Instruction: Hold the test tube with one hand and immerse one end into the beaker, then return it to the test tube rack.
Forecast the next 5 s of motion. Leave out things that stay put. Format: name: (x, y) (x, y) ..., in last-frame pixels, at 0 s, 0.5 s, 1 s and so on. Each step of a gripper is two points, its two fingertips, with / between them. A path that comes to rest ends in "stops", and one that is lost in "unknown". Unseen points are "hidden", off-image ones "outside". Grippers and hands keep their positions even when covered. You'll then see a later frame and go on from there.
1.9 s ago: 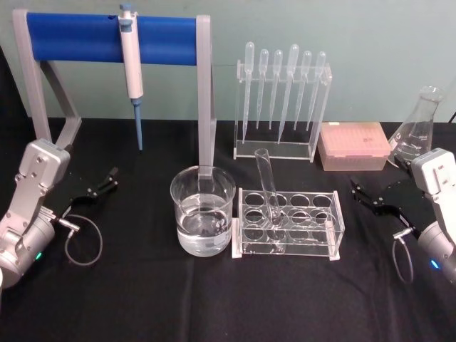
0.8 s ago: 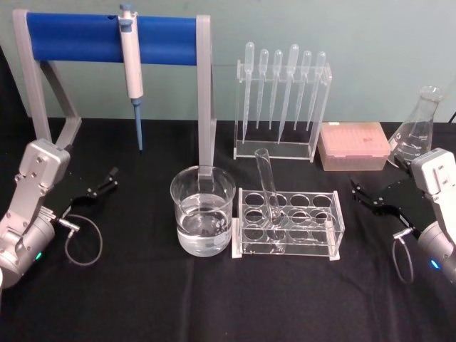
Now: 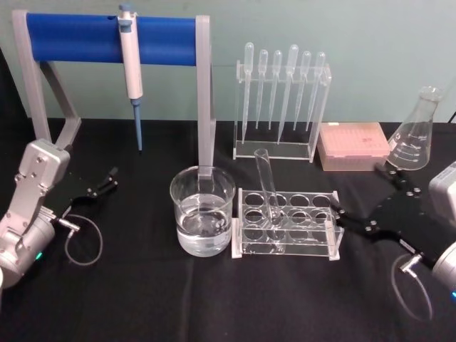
glass test tube: (270, 199) (270, 199) (270, 199) (270, 199) (271, 194) (281, 168) (291, 147) stops
robot's right gripper: (337, 204)/(378, 171) (273, 213)/(305, 177) (254, 205)/(283, 173) (250, 196)/(269, 174) (260, 182)/(267, 175) (273, 151)/(281, 144) (284, 130)/(293, 124) stops

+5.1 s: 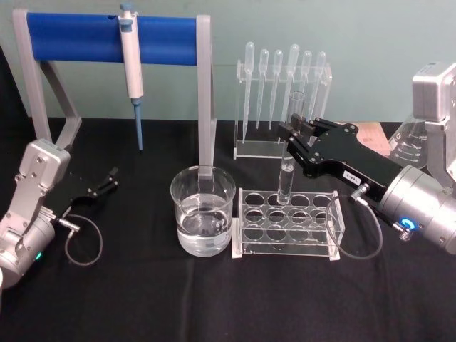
glass test tube: (291, 148) (291, 148) (291, 148) (291, 148) (285, 150) (257, 158) (229, 166) (206, 174) (205, 181) (205, 187) (205, 187)
robot's right gripper: (283, 132)/(291, 125) (283, 132)/(291, 125) (283, 132)/(291, 125) (283, 132)/(291, 125) (283, 132)/(291, 125) (272, 121)/(281, 115) (207, 109)/(215, 101) (195, 164)/(202, 156) (195, 175)/(202, 167) stops

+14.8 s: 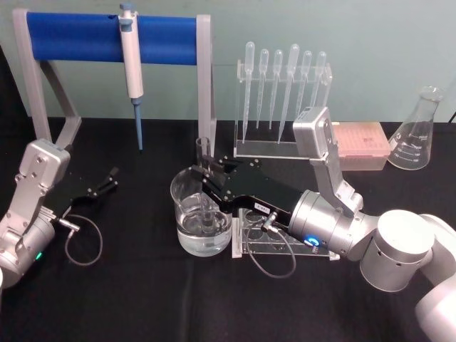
glass test tube: (205, 187) (209, 161) (214, 136) (218, 110) (248, 139) (273, 164) (273, 176) (274, 191) (272, 200) (269, 200) (269, 200)
robot's right gripper: (196, 174)/(203, 166) (196, 174)/(203, 166) (195, 164)/(203, 156) (203, 103)/(212, 93) (252, 119)/(261, 110) (263, 151)/(271, 143) (262, 162)/(270, 154) (264, 179)/(271, 171) (260, 193)/(271, 181) (286, 212)/(314, 184) (378, 184)/(424, 166)

